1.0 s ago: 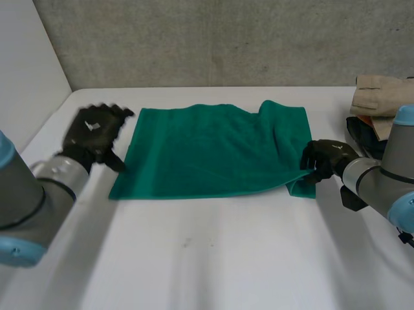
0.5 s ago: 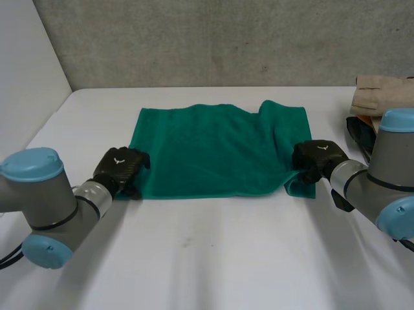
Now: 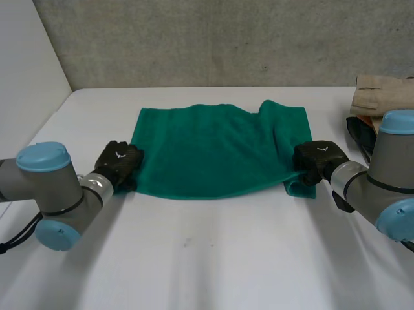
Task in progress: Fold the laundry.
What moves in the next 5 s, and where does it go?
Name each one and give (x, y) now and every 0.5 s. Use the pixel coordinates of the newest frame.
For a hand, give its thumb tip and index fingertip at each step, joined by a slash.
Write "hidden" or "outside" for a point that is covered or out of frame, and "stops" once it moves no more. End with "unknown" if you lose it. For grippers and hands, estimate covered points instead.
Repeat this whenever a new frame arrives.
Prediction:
green towel: (217, 152) (220, 146) (220, 149) (217, 150) (210, 146) (207, 157) (210, 110) (212, 92) (212, 124) (212, 156) (212, 162)
left gloved robot hand: (133, 187)/(140, 161) (120, 162)/(130, 141) (96, 137)/(101, 120) (89, 139)/(94, 122) (87, 140)/(92, 123) (66, 160)/(73, 139) (56, 89)/(62, 68) (69, 56)/(73, 38) (86, 94)/(92, 77) (103, 133)/(111, 116) (108, 148)/(118, 103)
right gloved robot hand: (303, 181)/(296, 167) (305, 178)/(296, 157) (301, 205)/(288, 162) (303, 196)/(292, 170) (307, 170)/(297, 148) (345, 154)/(329, 133) (366, 79)/(356, 59) (354, 55)/(349, 36) (339, 93)/(332, 76) (324, 131)/(315, 117) (323, 145)/(311, 102)

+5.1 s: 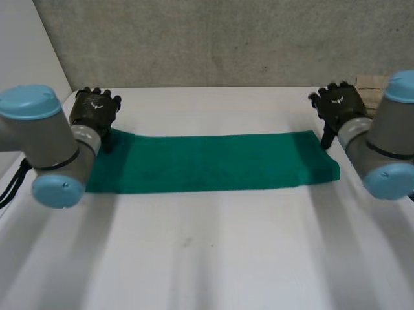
green towel: (212, 162) (225, 165) (242, 168) (236, 172) (216, 177) (232, 179) (221, 186) (222, 187) (219, 185) (230, 158) (310, 31)
left gloved robot hand: (108, 150)/(118, 98) (111, 173)/(125, 119) (108, 178)/(122, 122) (104, 179)/(119, 121) (110, 178)/(127, 119) (129, 176)/(148, 115) (154, 173)/(169, 110) (197, 197)/(207, 139) (191, 184)/(209, 125) (215, 166)/(250, 102) (199, 137)/(234, 68)
right gloved robot hand: (324, 147)/(311, 97) (355, 178)/(339, 143) (334, 159)/(318, 133) (260, 146)/(239, 112) (245, 178)/(219, 132) (283, 189)/(268, 162) (207, 208)/(182, 176) (245, 200)/(227, 146) (250, 206)/(228, 159) (253, 182)/(238, 156) (343, 44)/(330, 19)

